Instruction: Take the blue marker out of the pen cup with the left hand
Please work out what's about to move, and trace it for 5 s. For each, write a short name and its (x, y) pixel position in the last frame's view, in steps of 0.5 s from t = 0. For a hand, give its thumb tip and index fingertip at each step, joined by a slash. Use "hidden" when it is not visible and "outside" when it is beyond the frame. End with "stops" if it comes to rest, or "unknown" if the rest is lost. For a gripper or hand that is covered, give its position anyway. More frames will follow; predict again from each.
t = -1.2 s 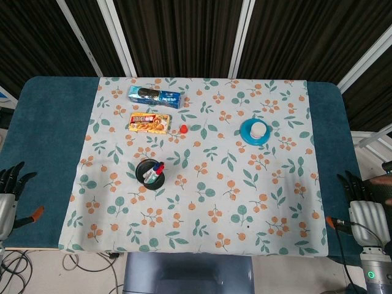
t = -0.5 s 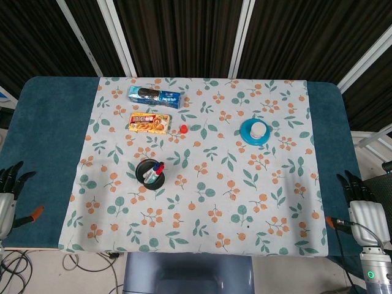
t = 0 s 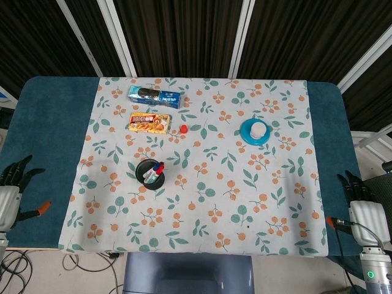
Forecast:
blue-capped white marker: (151, 171) (151, 171) (151, 171) (151, 171) (151, 171) (151, 172) (151, 171) (146, 166) (125, 160) (109, 167) (118, 175)
left robot hand: (50, 201)/(45, 170) (90, 179)/(92, 153) (131, 174)/(135, 153) (149, 173)/(152, 159) (153, 173)/(155, 163) (156, 172)/(158, 165) (156, 172)/(157, 165) (148, 166)/(149, 159) (124, 160)/(125, 153) (106, 166)/(107, 159) (115, 173)/(117, 167)

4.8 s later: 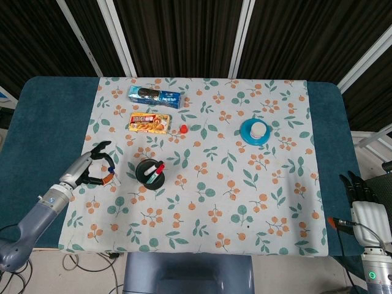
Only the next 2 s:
blue-capped white marker: (115, 176) (124, 174) (111, 179) stops
left robot hand: (113, 174)/(114, 168) (119, 172)/(121, 166) (130, 170)/(133, 149) (110, 152)/(111, 128) (50, 189)/(45, 162)

